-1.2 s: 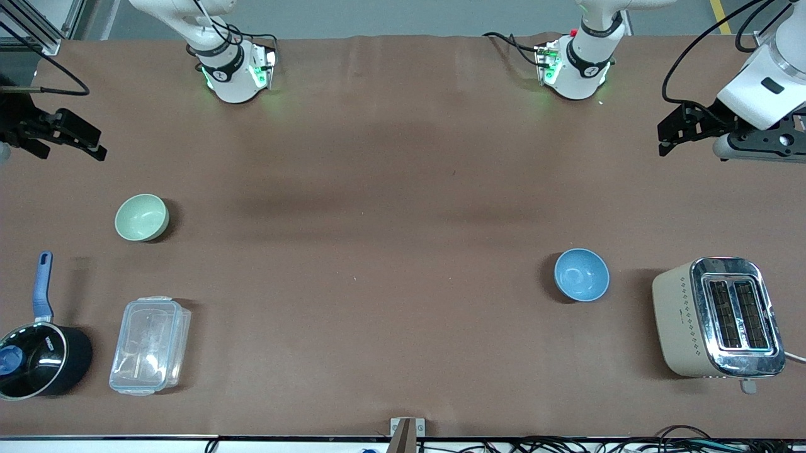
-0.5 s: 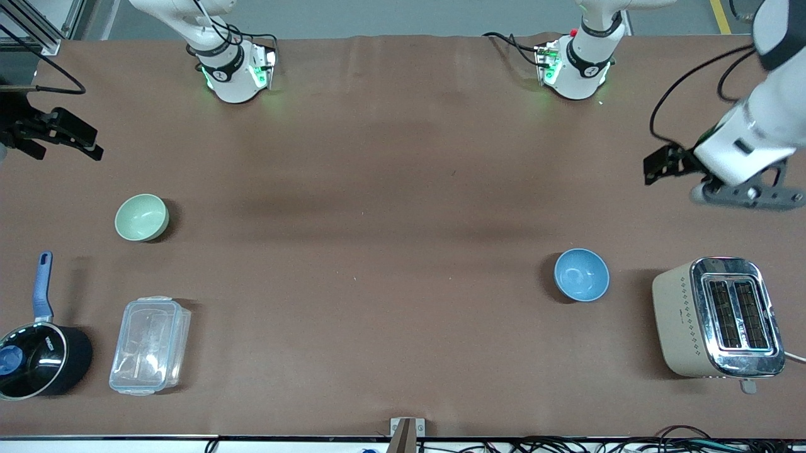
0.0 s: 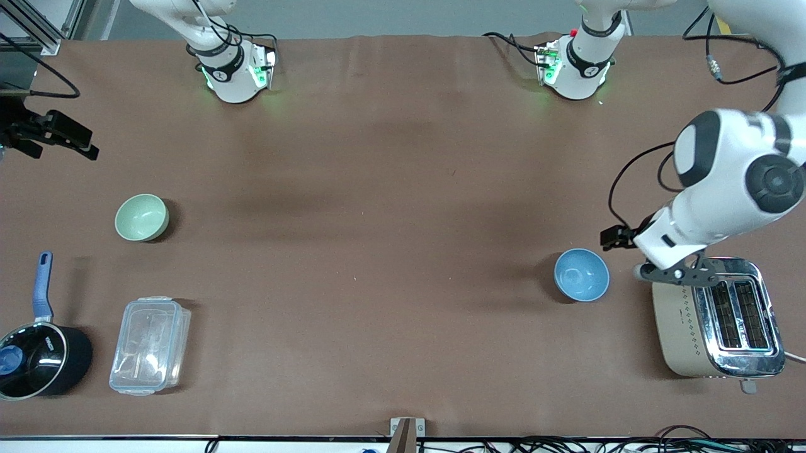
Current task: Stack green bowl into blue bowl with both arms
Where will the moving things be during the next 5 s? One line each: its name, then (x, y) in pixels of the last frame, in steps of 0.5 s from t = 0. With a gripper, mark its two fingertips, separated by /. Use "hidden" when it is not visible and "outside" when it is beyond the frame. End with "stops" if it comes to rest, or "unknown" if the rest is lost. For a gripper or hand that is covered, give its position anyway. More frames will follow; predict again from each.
green bowl: (142, 218) (142, 218) (143, 218) (143, 218) (143, 218) (163, 215) (186, 211) (210, 208) (302, 207) (353, 216) (375, 220)
blue bowl: (582, 274) (582, 274) (574, 275) (563, 275) (552, 275) (502, 263) (442, 248) (382, 233) stops
robot's left gripper: (607, 247)/(650, 252) (601, 265)/(638, 267) (595, 272)/(623, 274) (591, 278)/(609, 279) (588, 282)/(589, 283) (499, 254)/(500, 254) (422, 231)/(424, 231) (402, 231)/(404, 231) (398, 251)/(422, 247) (483, 275)/(523, 269) (575, 255)/(623, 253)
robot's right gripper: (42, 154)/(94, 155) (23, 160)/(65, 167) (64, 182)/(92, 185) (109, 207)/(129, 210) (125, 213)/(131, 214) (121, 218)/(122, 218) (119, 209)/(120, 209) (187, 206)/(188, 206) (281, 205)/(283, 205) (336, 211)/(337, 212) (355, 216)/(356, 217)

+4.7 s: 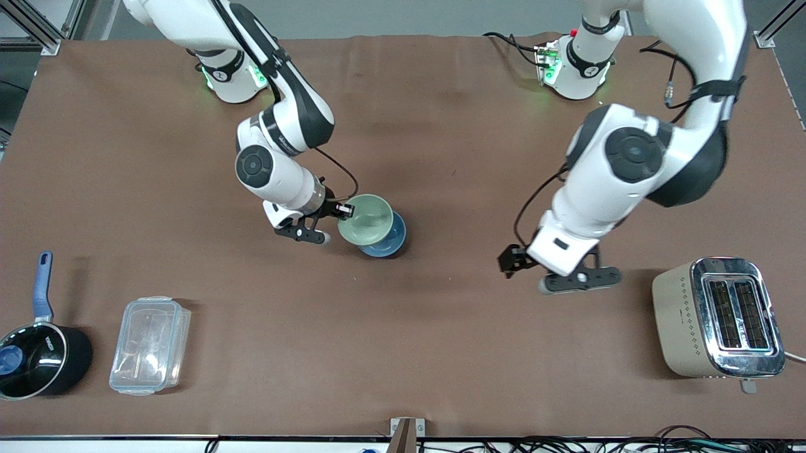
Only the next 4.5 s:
green bowl: (365, 220) (379, 220) (379, 225) stops
robot's left gripper: (509, 274)/(552, 269) (608, 235)/(659, 236) (636, 184)/(691, 188) (647, 172)/(703, 176) (655, 149)/(711, 152) (655, 154)/(708, 156) (659, 153)/(713, 155) (660, 158)/(715, 160) stops
robot's right gripper: (343, 216)/(344, 217) (357, 215)/(359, 215) (359, 219)/(361, 219) (358, 222)/(360, 223) (351, 219)/(367, 223) (296, 228)/(327, 237) (173, 225)/(208, 237) (71, 186)/(114, 192) (63, 155)/(114, 158) (35, 156)/(89, 158)

